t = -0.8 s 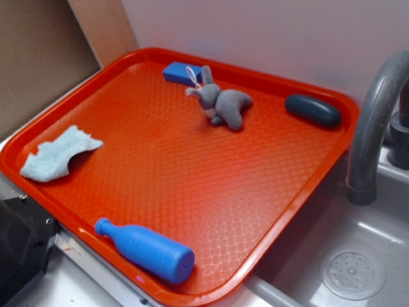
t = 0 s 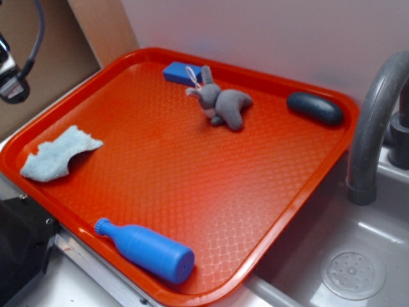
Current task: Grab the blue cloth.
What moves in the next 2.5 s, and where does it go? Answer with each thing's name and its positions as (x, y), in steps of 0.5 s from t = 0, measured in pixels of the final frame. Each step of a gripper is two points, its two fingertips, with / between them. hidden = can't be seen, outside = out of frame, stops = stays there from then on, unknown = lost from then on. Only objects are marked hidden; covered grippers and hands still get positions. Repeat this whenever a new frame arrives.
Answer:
light blue cloth: (58, 153) (58, 153) (58, 153) (57, 151) (52, 148) (51, 109)
robot's right gripper: outside/(19, 76) (8, 103)/(26, 128) (32, 149)/(46, 177) (32, 153)/(53, 175) (34, 161)/(45, 172) (52, 94)/(60, 99)

